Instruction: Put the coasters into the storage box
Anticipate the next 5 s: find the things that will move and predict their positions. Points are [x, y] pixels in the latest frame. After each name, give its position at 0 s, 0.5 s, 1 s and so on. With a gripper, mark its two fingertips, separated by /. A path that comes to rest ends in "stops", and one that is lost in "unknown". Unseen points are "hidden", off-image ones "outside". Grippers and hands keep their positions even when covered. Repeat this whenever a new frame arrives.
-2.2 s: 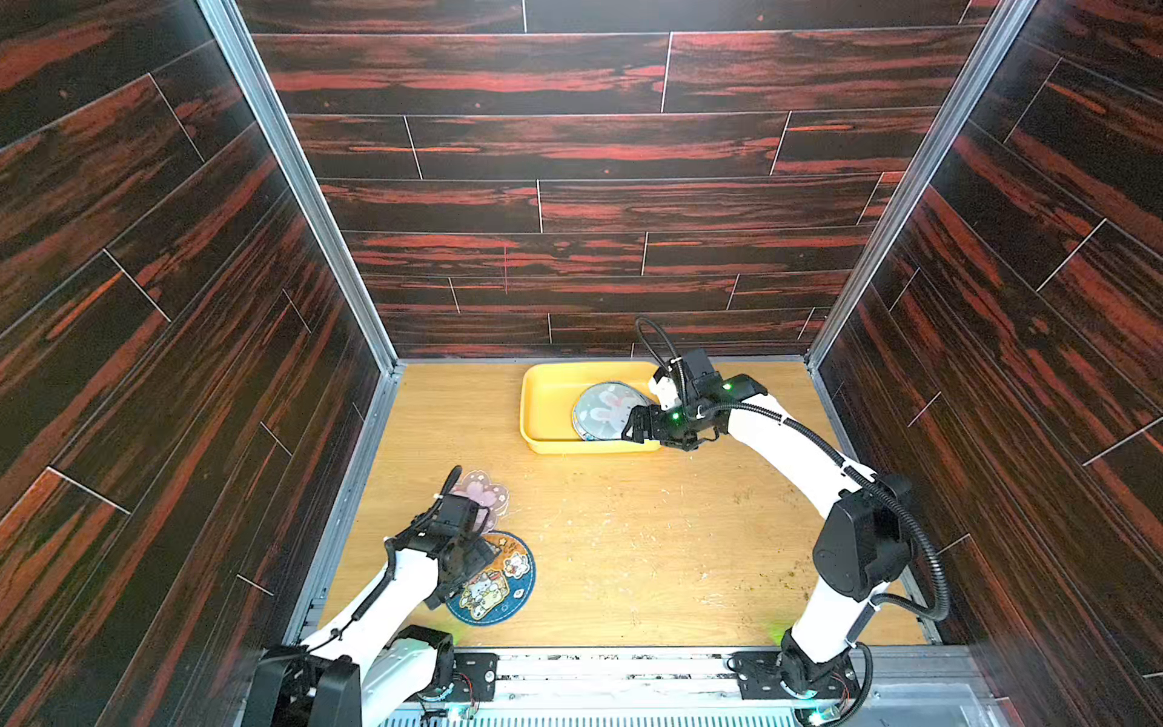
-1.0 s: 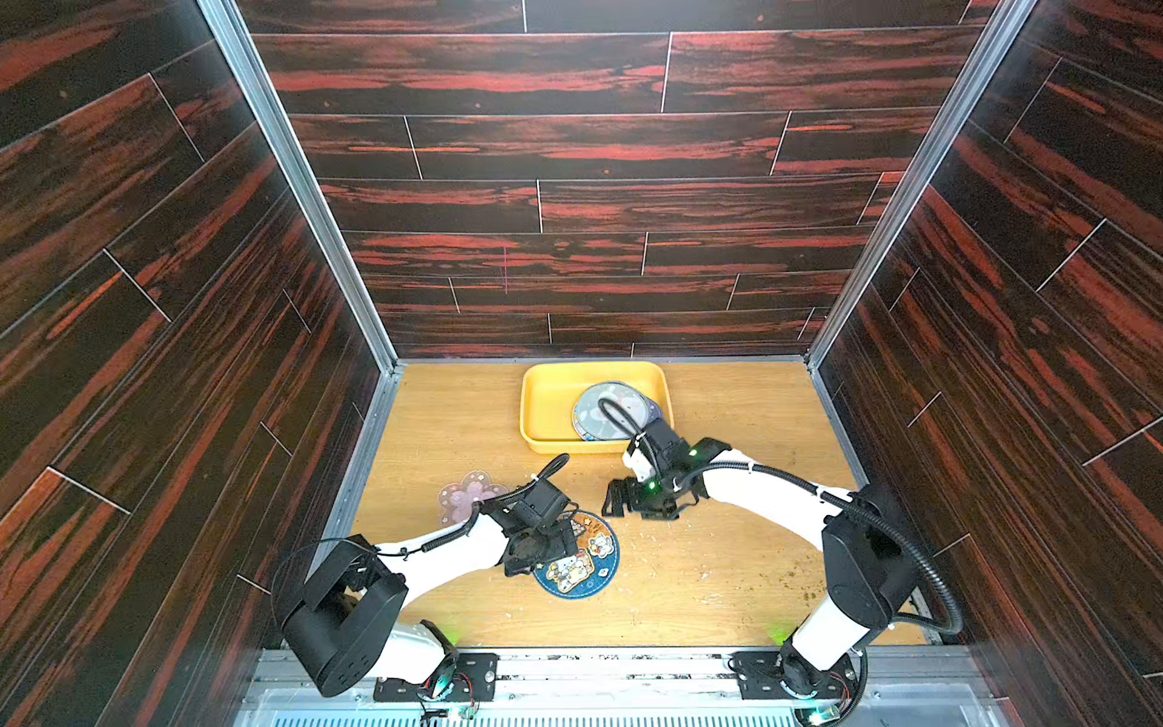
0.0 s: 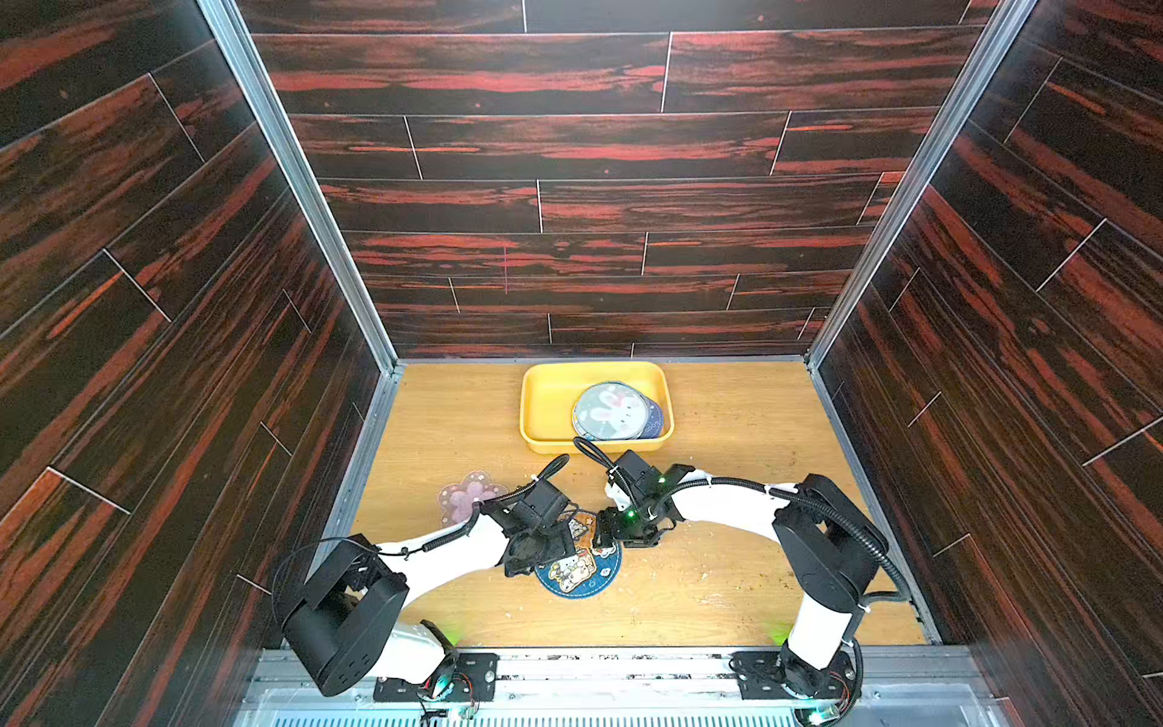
round blue cartoon coaster: [576, 554] [576, 554] [580, 546] [589, 501] [600, 412] [571, 380] [607, 403] [612, 413] stops
robot's left gripper: [532, 561]/[570, 548] [533, 560]/[571, 547] [531, 563]/[570, 548] [516, 561]/[556, 542] [514, 561]/[555, 542] [513, 562]/[554, 541] [512, 559]/[552, 538] [500, 559]/[541, 536] [460, 523]/[496, 499] [433, 499]/[464, 475] [436, 504]/[467, 483]
robot's right gripper: [594, 541]/[622, 541] [594, 542]/[614, 542] [604, 543]/[604, 543] [605, 494]/[605, 494] [618, 397]/[619, 397] [588, 371]/[588, 371] [625, 395]/[626, 395] [625, 400]/[650, 404] [613, 427]/[644, 429] [621, 459]/[654, 463] [620, 456]/[653, 460]

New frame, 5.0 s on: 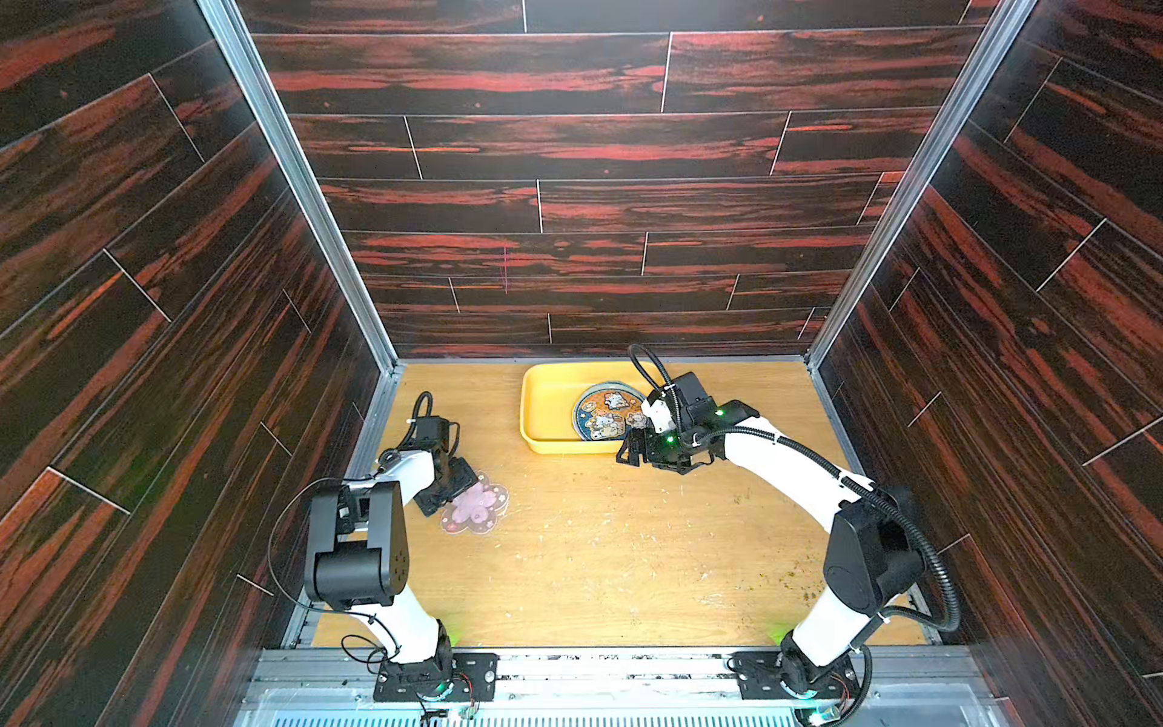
pink flower-shaped coaster: [474, 503] [484, 505] [508, 511] [558, 526] [583, 538] [585, 538] [587, 535] [587, 534] [587, 528] [602, 450] [613, 413]
robot's left gripper: [437, 504]/[467, 483] [445, 501]/[475, 481] [480, 503]/[512, 488] [535, 515]/[568, 503] [538, 540]/[575, 526] [537, 547]/[571, 533] [551, 544]/[583, 533] [560, 545]/[577, 539] [566, 538]/[570, 536] [588, 455]/[592, 453] [605, 409]/[608, 407]
robot's right gripper: [620, 456]/[653, 460] [622, 455]/[655, 459] [630, 469]/[663, 473] [626, 487]/[659, 492] [607, 515]/[638, 519] [604, 528]/[630, 532] [598, 531]/[621, 535] [597, 530]/[617, 534] [611, 530]/[636, 536] [632, 507]/[656, 517] [640, 501]/[664, 513]

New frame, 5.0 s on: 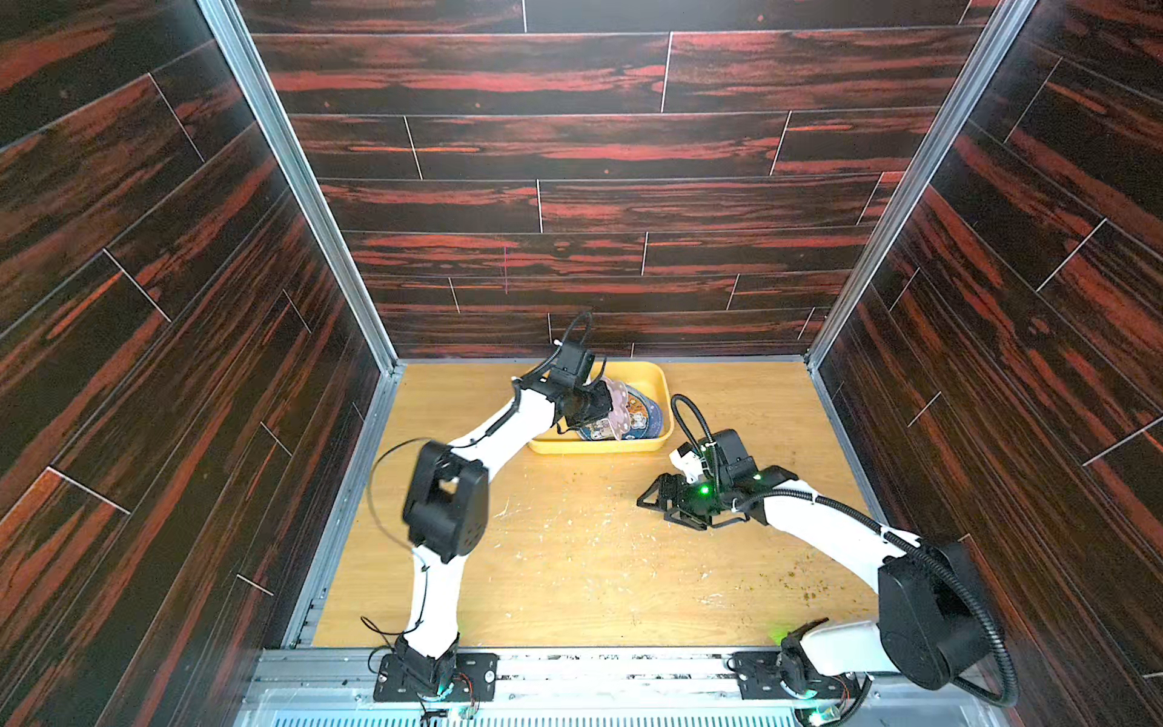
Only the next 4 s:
robot's left gripper: [605, 408]/[609, 407] [597, 414]/[605, 412] [570, 431]/[592, 425] [533, 448]/[566, 440] [470, 463]/[514, 453] [416, 459]/[460, 445] stops
robot's right gripper: [640, 501]/[664, 513] [642, 499]/[666, 511] [644, 489]/[668, 501] [658, 472]/[689, 483] [689, 444]/[725, 452] [729, 445]/[769, 452] [748, 447]/[790, 452] [751, 448]/[793, 453] [757, 442]/[800, 449]

